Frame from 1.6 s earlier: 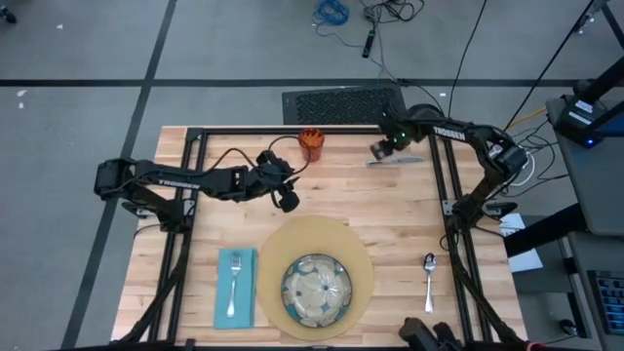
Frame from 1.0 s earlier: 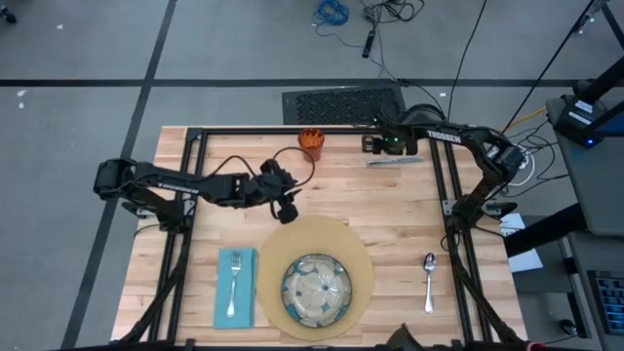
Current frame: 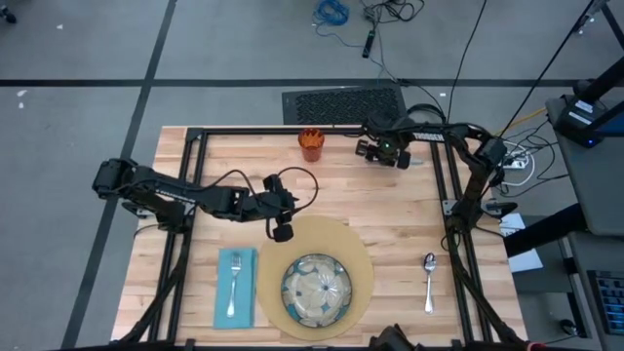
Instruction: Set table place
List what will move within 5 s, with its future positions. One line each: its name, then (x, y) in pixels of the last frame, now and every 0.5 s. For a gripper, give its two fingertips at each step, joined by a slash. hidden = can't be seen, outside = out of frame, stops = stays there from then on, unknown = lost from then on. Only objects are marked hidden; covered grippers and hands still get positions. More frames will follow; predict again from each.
silver table knife: (395, 161) (394, 163) (394, 165) (391, 172) (390, 179) (389, 185) (389, 199) (387, 242) (385, 275) (383, 276) (379, 272)
robot's right gripper: (372, 162)/(380, 165) (371, 153)/(379, 156) (369, 167)/(377, 168) (373, 178)/(382, 177) (384, 182)/(393, 181) (388, 186)/(390, 185) (390, 208)/(390, 207) (386, 252)/(387, 252) (385, 284)/(386, 284) (387, 290)/(387, 290) (382, 287)/(384, 286)

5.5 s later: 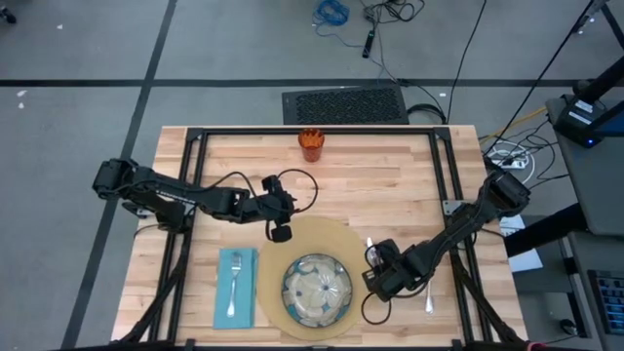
robot's right gripper: (381, 273)/(386, 271) (379, 279)/(385, 277) (380, 286)/(381, 286) (382, 288)/(384, 288) (383, 288)/(385, 288) (378, 288)/(386, 288) (389, 270)/(397, 267) (418, 274)/(427, 272) (426, 275)/(435, 273) (425, 281)/(433, 280) (428, 281)/(429, 280)

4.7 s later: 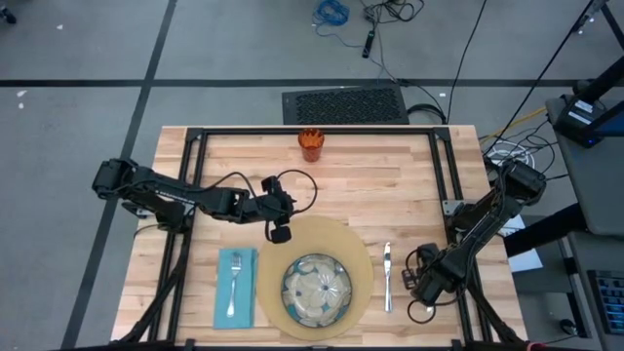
silver spoon: (429, 282) (424, 286) (409, 275) (402, 268) (403, 267) (406, 271) stops
robot's left gripper: (297, 203)/(299, 211) (297, 203)/(299, 211) (297, 204)/(299, 212) (297, 204)/(299, 212) (297, 204)/(299, 212) (297, 204)/(299, 212) (297, 204)/(299, 212) (297, 204)/(299, 212) (297, 204)/(299, 212) (299, 209)/(301, 216) (297, 181)/(300, 188)
robot's right gripper: (427, 280)/(432, 279) (423, 283)/(423, 283) (406, 274)/(406, 274) (403, 262)/(403, 262) (405, 267)/(405, 267) (408, 274)/(408, 274) (406, 275)/(410, 274) (407, 273)/(412, 272) (401, 273)/(406, 272) (369, 248)/(372, 244) (353, 165)/(356, 161)

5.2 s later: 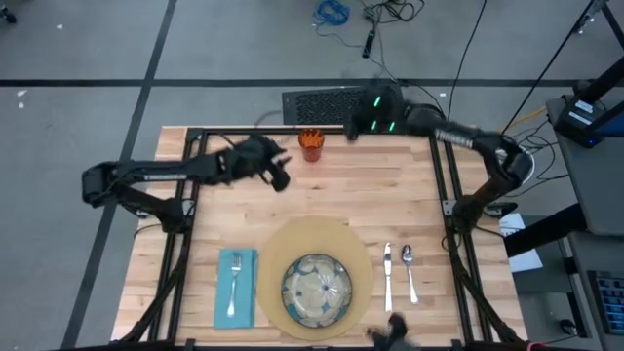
orange drinking glass: (311, 144) (311, 144) (311, 144) (311, 144) (311, 145) (327, 155) (350, 184) (362, 208) stops
robot's left gripper: (289, 154)/(293, 160) (281, 139)/(285, 145) (280, 142)/(284, 148) (280, 143)/(283, 149) (281, 146)/(284, 152) (281, 151)/(284, 157) (282, 165)/(284, 172) (278, 168)/(281, 175) stops
robot's right gripper: (341, 130)/(344, 127) (328, 108)/(331, 107) (317, 134)/(320, 132) (318, 132)/(325, 126) (316, 142)/(322, 136) (325, 143)/(325, 143) (353, 166)/(353, 166) (367, 200)/(367, 200) (367, 198)/(367, 198) (366, 200)/(368, 197) (371, 193)/(373, 188)

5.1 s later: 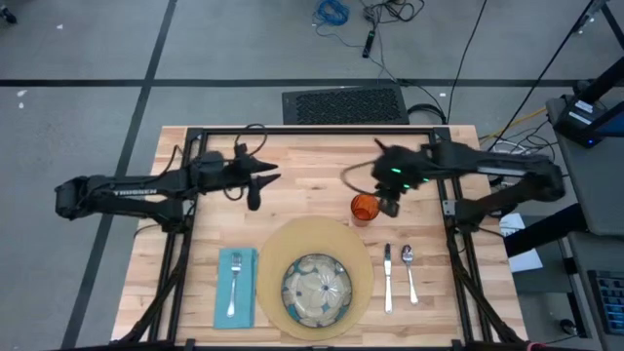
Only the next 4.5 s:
robot's left gripper: (280, 168)/(281, 176) (251, 164)/(252, 171) (244, 172)/(246, 179) (240, 173)/(242, 179) (240, 173)/(242, 180) (243, 178)/(245, 185) stops
robot's right gripper: (373, 194)/(375, 188) (383, 220)/(381, 213) (384, 232)/(381, 227) (384, 230)/(382, 224) (394, 223)/(392, 217) stops

